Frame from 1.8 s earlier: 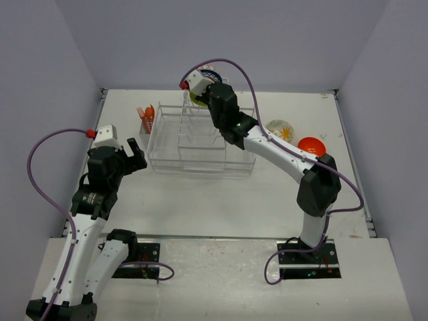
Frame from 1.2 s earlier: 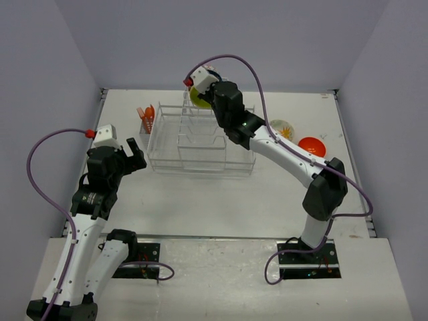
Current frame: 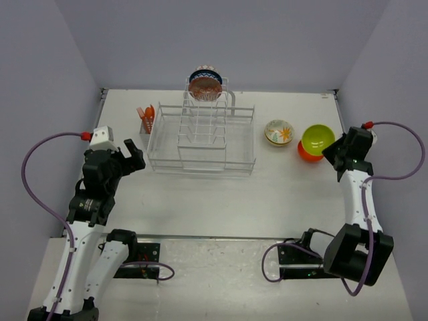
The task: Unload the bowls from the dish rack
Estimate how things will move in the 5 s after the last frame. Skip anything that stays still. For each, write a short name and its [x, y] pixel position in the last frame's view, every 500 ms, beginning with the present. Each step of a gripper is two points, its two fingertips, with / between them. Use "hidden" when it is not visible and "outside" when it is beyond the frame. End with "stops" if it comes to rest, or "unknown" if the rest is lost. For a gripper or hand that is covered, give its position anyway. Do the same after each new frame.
lime green bowl: [318, 140] [320, 140] [315, 144] [313, 146] stops
robot's left gripper: [116, 157]/[141, 151] [115, 157]/[140, 151] [114, 157]/[139, 151] [113, 157]/[139, 151] [115, 157]/[141, 151] [140, 103]/[169, 103] [186, 81]/[205, 99] [194, 61]/[209, 79] [197, 73]/[208, 88] [199, 76]/[204, 83] [200, 76]/[201, 78]
robot's right gripper: [325, 150]/[326, 151] [328, 151]/[328, 151] [324, 154]/[325, 155] [321, 152]/[326, 156] [321, 138]/[330, 146] [283, 139]/[303, 145] [284, 156]/[305, 155] [288, 159]/[310, 158] stops

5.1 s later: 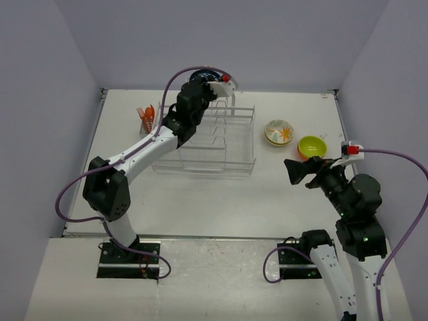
robot's left gripper: [200, 76]/[201, 78] [200, 77]/[200, 77] [198, 77]/[198, 77] [199, 76]/[199, 76] [200, 75]/[200, 75] [202, 73]/[202, 73] [198, 70]/[198, 70] [200, 74]/[200, 74] [201, 76]/[201, 76] [194, 72]/[194, 72] [195, 76]/[195, 76]
robot's right gripper: [287, 159]/[309, 158] [287, 159]/[309, 158] [287, 160]/[309, 158] [287, 160]/[309, 158] [287, 160]/[309, 158] [287, 160]/[309, 158] [287, 159]/[309, 158] [285, 158]/[307, 156] [281, 157]/[302, 155] [267, 144]/[284, 143] [251, 114]/[265, 113]

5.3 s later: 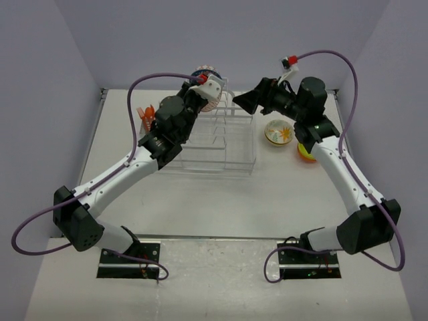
red patterned bowl: [207, 96] [213, 97] [219, 98] [263, 139] [283, 169] [287, 177] stops
robot's left gripper: [197, 78]/[197, 78] [198, 79]/[198, 79] [189, 73]/[212, 86] [135, 79]/[169, 77] [145, 94]/[177, 95] [142, 83]/[174, 84] [164, 59]/[192, 74] [198, 60]/[210, 85] [209, 67]/[214, 87] [208, 66]/[211, 75] [207, 66]/[208, 68]
robot's right gripper: [235, 99]/[248, 96] [215, 94]/[225, 92] [221, 97]/[222, 97] [294, 132]/[294, 132] [293, 185]/[294, 185] [290, 180]/[303, 185] [294, 148]/[317, 156] [285, 157]/[306, 159] [285, 156]/[307, 156] stops

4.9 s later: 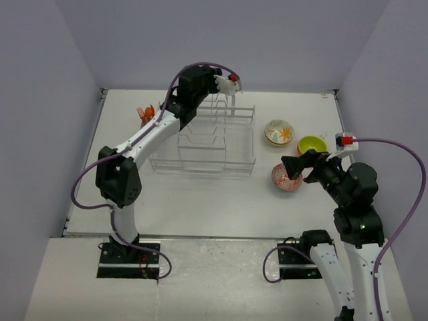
blue patterned bowl: [205, 80] [205, 80] [206, 79] [208, 74] [211, 65] [201, 54] [209, 74] [217, 91] [232, 100] [302, 134] [293, 159]
robot's left gripper: [208, 66]/[209, 69] [206, 66]/[206, 67] [205, 66]/[205, 66] [206, 62]/[206, 63] [204, 53]/[204, 53] [192, 40]/[192, 40] [191, 71]/[192, 71] [204, 90]/[205, 90] [207, 96]/[209, 96] [135, 116]/[163, 117] [125, 156]/[153, 157]
robot's right gripper: [283, 156]/[305, 155] [284, 156]/[306, 154] [283, 156]/[305, 154] [283, 156]/[305, 154] [284, 155]/[306, 153] [272, 137]/[290, 135] [250, 92]/[274, 87] [229, 94]/[245, 91] [245, 96]/[245, 96] [321, 148]/[321, 148] [306, 171]/[307, 171]

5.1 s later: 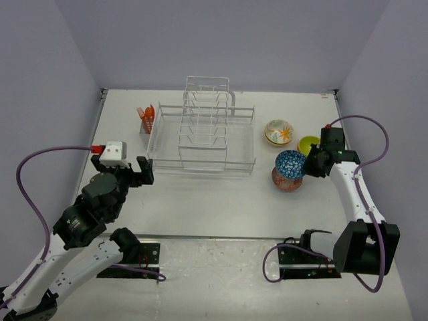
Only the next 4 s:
blue patterned bowl: [291, 165] [287, 172] [286, 175] stops
robot's left gripper: [123, 158]/[151, 159] [121, 158]/[150, 158] [119, 157]/[148, 157] [115, 153]/[143, 150] [118, 153]/[145, 151] [104, 152]/[132, 145] [97, 165]/[124, 156] stops
robot's right gripper: [304, 171]/[304, 172] [299, 178]/[300, 179] [296, 177]/[303, 181] [301, 178]/[302, 178] [299, 172]/[309, 177] [317, 153]/[345, 159] [319, 176]/[348, 177] stops

